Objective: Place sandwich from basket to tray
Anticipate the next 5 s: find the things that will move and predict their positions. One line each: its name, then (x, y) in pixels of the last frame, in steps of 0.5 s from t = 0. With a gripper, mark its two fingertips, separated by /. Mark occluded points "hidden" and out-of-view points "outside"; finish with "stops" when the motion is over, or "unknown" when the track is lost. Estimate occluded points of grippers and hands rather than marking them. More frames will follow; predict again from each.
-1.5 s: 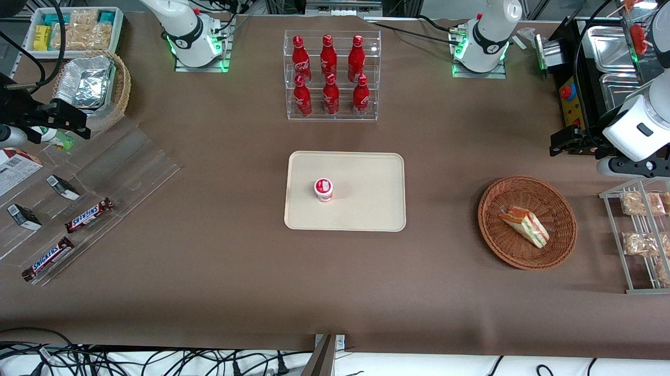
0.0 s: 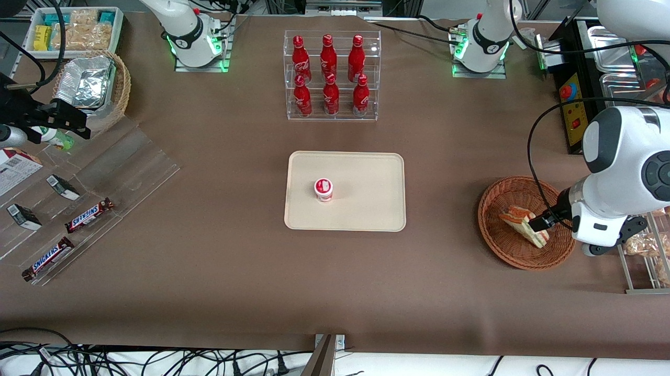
wrapped triangular sandwich: (526, 226) (526, 226) (526, 226) (526, 226) (526, 226) (526, 226) (539, 222) (536, 208) (493, 193) (448, 182) (416, 182)
gripper: (534, 223)/(563, 205) (530, 238)/(555, 218) (524, 239)/(547, 218) (518, 236)/(540, 216) (518, 229)/(534, 213) (522, 226)/(528, 219) (540, 219)/(545, 215) (537, 203)/(544, 200) (489, 185)/(496, 184) (443, 168)/(450, 168) (409, 166)/(416, 166)

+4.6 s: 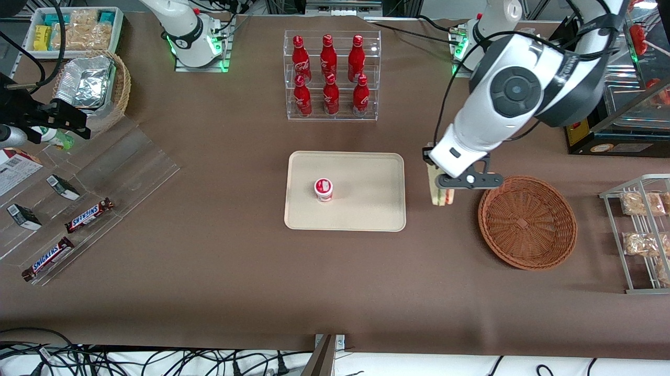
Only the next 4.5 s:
wrapped triangular sandwich: (441, 181) (411, 183) (391, 186) (381, 188) (376, 190) stops
gripper: (436, 166)/(443, 166) (404, 167)/(411, 167) (386, 173)/(392, 173) (375, 177)/(381, 177) (373, 182)/(378, 182) (369, 184)/(384, 185) (366, 189)/(396, 188) (408, 205)/(441, 196) (448, 210)/(483, 199) (484, 203)/(521, 194)

